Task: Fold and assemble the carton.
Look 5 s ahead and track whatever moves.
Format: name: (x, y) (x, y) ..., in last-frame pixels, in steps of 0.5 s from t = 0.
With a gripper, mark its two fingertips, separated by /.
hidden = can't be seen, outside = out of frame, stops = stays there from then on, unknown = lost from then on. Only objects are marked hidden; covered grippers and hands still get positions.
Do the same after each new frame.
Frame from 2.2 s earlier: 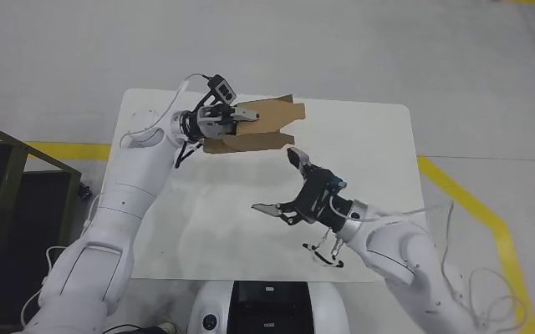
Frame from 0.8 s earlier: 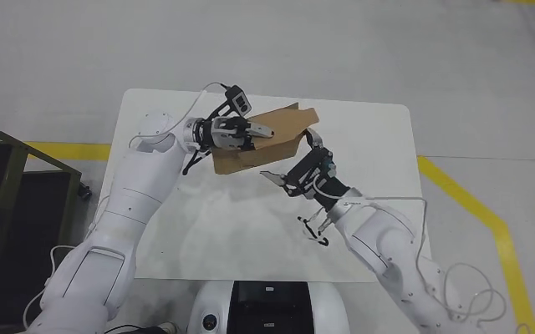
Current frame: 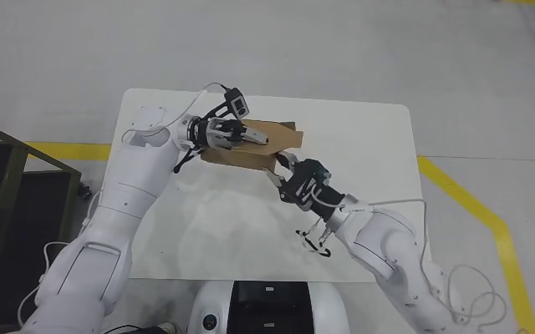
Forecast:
brown cardboard carton: (247, 145) (248, 149) (244, 151) (240, 154) (237, 157) (237, 164) (237, 170) (239, 177) (244, 192) (248, 195) (250, 195)
robot's left gripper: (270, 139)/(270, 139) (272, 143)/(272, 142) (274, 142)/(273, 142) (269, 142)/(269, 142) (260, 153)/(260, 153) (261, 163)/(261, 163) (260, 166)/(260, 166) (260, 171)/(260, 171) (269, 193)/(270, 193) (273, 197)/(273, 196) (274, 198)/(274, 198)
robot's right gripper: (260, 171)/(274, 155) (259, 170)/(270, 157) (257, 168)/(258, 167) (256, 174)/(278, 147) (272, 195)/(309, 142) (276, 199)/(309, 145) (287, 204)/(309, 156) (291, 209)/(305, 159) (308, 198)/(318, 150) (302, 202)/(306, 160) (294, 209)/(298, 167)

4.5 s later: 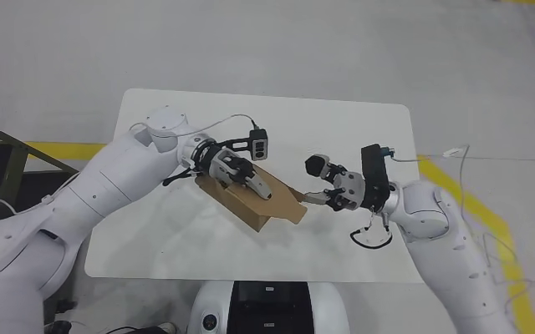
robot's left gripper: (273, 197)/(273, 196) (274, 198)/(274, 198) (277, 201)/(278, 201) (279, 199)/(279, 199) (282, 196)/(282, 196) (279, 193)/(279, 192) (265, 182)/(265, 182) (263, 179)/(263, 179) (263, 178)/(262, 178) (267, 184)/(267, 183) (269, 184)/(269, 183)
robot's right gripper: (302, 202)/(306, 160) (294, 209)/(298, 167) (280, 211)/(283, 178) (275, 207)/(278, 183) (268, 206)/(270, 194) (275, 188)/(276, 184) (280, 183)/(280, 182) (278, 182)/(278, 181) (274, 194)/(281, 168) (272, 189)/(275, 176) (274, 183)/(274, 182)

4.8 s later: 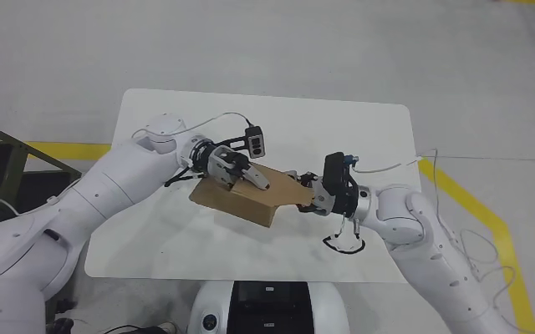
brown cardboard carton: (246, 194) (241, 186) (236, 179) (232, 171) (241, 162) (251, 165) (254, 170) (253, 170) (254, 171) (254, 171) (240, 168)
robot's left gripper: (271, 187)/(271, 186) (264, 182)/(264, 182) (258, 180)/(258, 179) (247, 169)/(247, 169) (267, 165)/(267, 164) (276, 176)/(276, 176) (281, 180)/(281, 180) (283, 181)/(283, 181) (284, 180)/(284, 180) (287, 180)/(287, 180) (272, 172)/(272, 172)
robot's right gripper: (271, 186)/(271, 186) (282, 178)/(282, 177) (282, 179)/(284, 174) (291, 210)/(313, 155) (277, 221)/(297, 176) (280, 196)/(303, 172) (275, 198)/(294, 178) (273, 193)/(285, 178) (272, 187)/(279, 176) (268, 188)/(271, 179) (283, 178)/(285, 168)

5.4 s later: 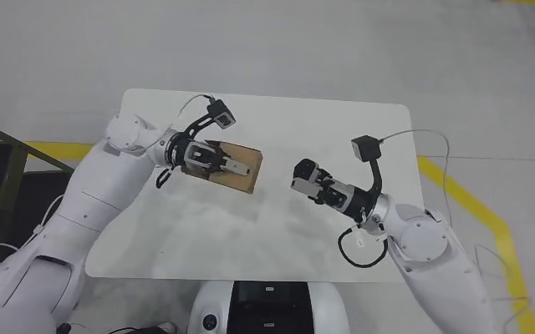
brown cardboard carton: (222, 165) (229, 166) (235, 166) (242, 166) (244, 161) (246, 162) (250, 168) (253, 169) (250, 166) (243, 163) (242, 160)
robot's left gripper: (251, 172)/(251, 172) (258, 172)/(258, 171) (262, 166)/(262, 165) (265, 166)/(264, 166) (274, 161)/(274, 161) (277, 165)/(277, 165) (278, 174)/(278, 173) (286, 177)/(286, 177) (280, 170)/(280, 170) (270, 165)/(270, 165) (266, 156)/(265, 156)
robot's right gripper: (292, 185)/(294, 168) (309, 192)/(305, 167) (319, 203)/(304, 170) (319, 203)/(304, 170) (325, 195)/(292, 165) (321, 181)/(291, 163) (295, 174)/(276, 173) (281, 175)/(259, 177) (300, 167)/(273, 168) (323, 155)/(295, 155) (336, 154)/(309, 147)

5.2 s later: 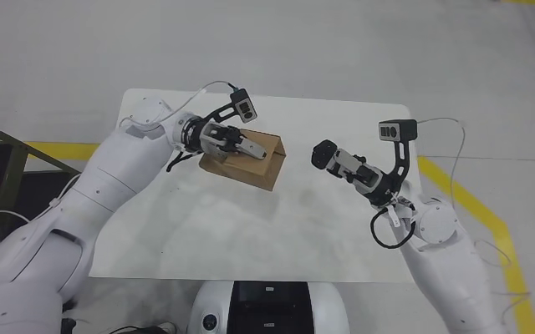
brown cardboard carton: (243, 159) (247, 162) (247, 162) (248, 163) (255, 175) (255, 175) (251, 167) (248, 161) (240, 156) (238, 155) (231, 153)
robot's left gripper: (267, 155)/(267, 155) (268, 159)/(268, 159) (268, 159)/(268, 159) (269, 159)/(269, 159) (266, 176)/(265, 175) (265, 176)/(264, 175) (252, 154)/(251, 154) (252, 154)/(251, 154) (233, 145)/(232, 145) (229, 143)/(228, 143) (240, 149)/(240, 149)

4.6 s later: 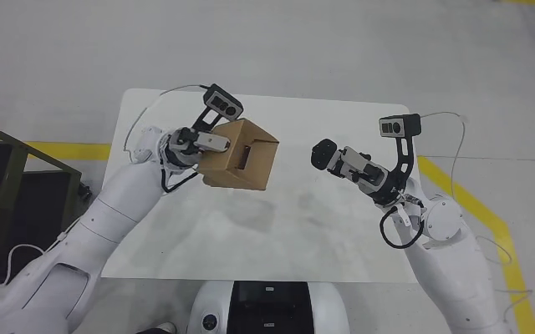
brown cardboard carton: (238, 155) (229, 152) (228, 152) (228, 153) (229, 154) (228, 161) (237, 161) (251, 163) (255, 162) (253, 163) (248, 165)
robot's left gripper: (228, 144)/(228, 144) (247, 146)/(247, 146) (260, 163)/(260, 163) (257, 167)/(257, 167) (267, 162)/(268, 162) (261, 175)/(262, 175) (258, 170)/(258, 170) (264, 176)/(264, 176) (260, 177)/(277, 185) (248, 166)/(291, 179) (245, 160)/(290, 166)
robot's right gripper: (346, 154)/(309, 147) (346, 154)/(309, 147) (346, 154)/(309, 147) (346, 154)/(309, 147) (346, 154)/(309, 147) (344, 153)/(309, 146) (342, 153)/(317, 148) (347, 161)/(327, 156) (345, 170)/(329, 161) (336, 176)/(322, 164) (327, 177)/(313, 166)

